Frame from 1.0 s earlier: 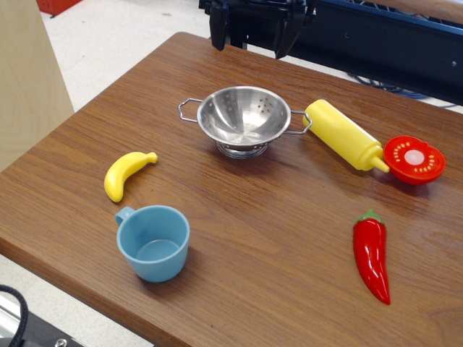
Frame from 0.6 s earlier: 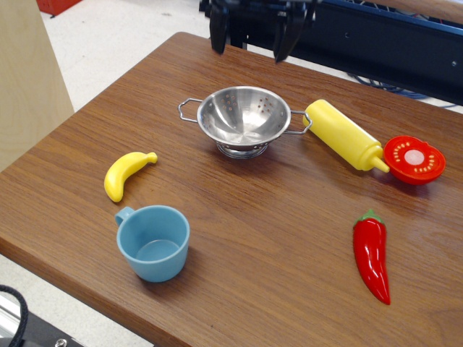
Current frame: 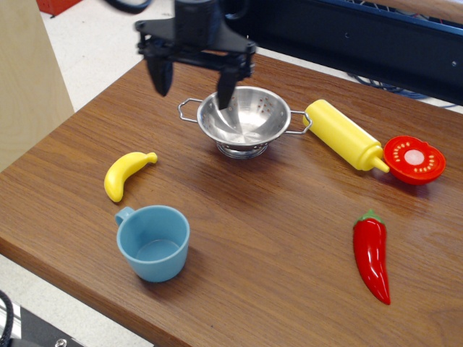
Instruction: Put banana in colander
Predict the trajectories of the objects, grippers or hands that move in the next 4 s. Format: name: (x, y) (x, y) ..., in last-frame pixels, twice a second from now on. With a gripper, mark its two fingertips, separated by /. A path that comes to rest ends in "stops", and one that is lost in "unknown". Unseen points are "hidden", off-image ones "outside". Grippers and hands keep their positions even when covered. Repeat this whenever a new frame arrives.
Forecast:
yellow toy banana: (126, 171) (126, 171) (126, 171) (135, 175) (150, 181) (194, 138) (253, 76) (249, 99) (244, 123)
black robot gripper: (163, 95)/(223, 108) (122, 116)/(173, 136) (89, 147)/(135, 169) (106, 168)/(144, 187) (136, 186)/(161, 197) (179, 144)/(207, 151) (237, 87)/(268, 88) (225, 89)/(270, 93) (214, 91)/(273, 98)

